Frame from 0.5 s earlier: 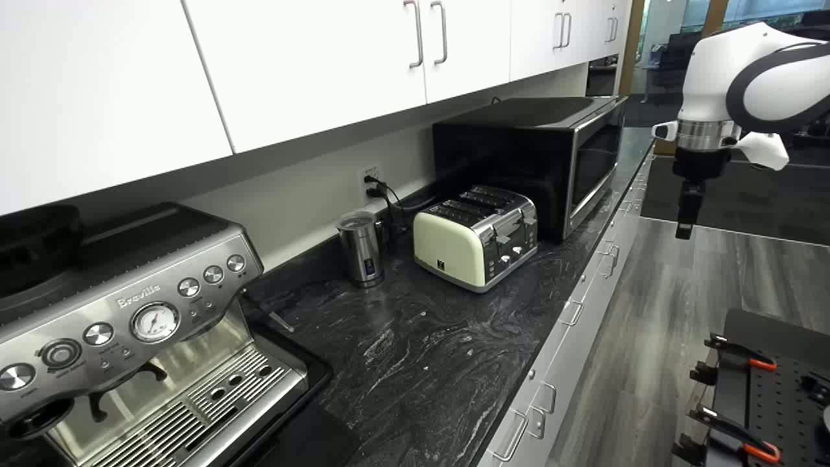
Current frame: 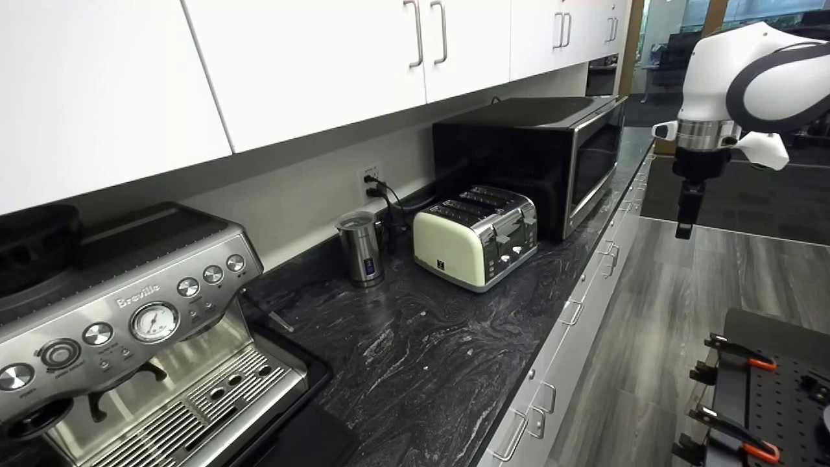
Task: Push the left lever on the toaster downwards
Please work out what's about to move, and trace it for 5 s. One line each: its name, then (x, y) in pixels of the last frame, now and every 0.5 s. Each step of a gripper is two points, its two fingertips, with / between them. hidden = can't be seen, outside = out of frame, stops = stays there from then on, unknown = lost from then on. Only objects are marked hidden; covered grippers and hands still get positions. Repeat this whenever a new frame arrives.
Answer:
grey toaster lever: (503, 239) (503, 239) (503, 239) (503, 239) (503, 239) (503, 239) (503, 239) (503, 241) (503, 248) (503, 258) (502, 259)
gripper: (685, 221)/(682, 239) (667, 216)/(657, 233) (600, 193)/(579, 210) (569, 190)/(549, 210) (551, 197)/(538, 208) (519, 211)/(518, 212) (508, 232)/(508, 232) (504, 240)/(503, 240) (504, 247)/(503, 248) (503, 259)/(503, 259) (502, 261)/(502, 261)

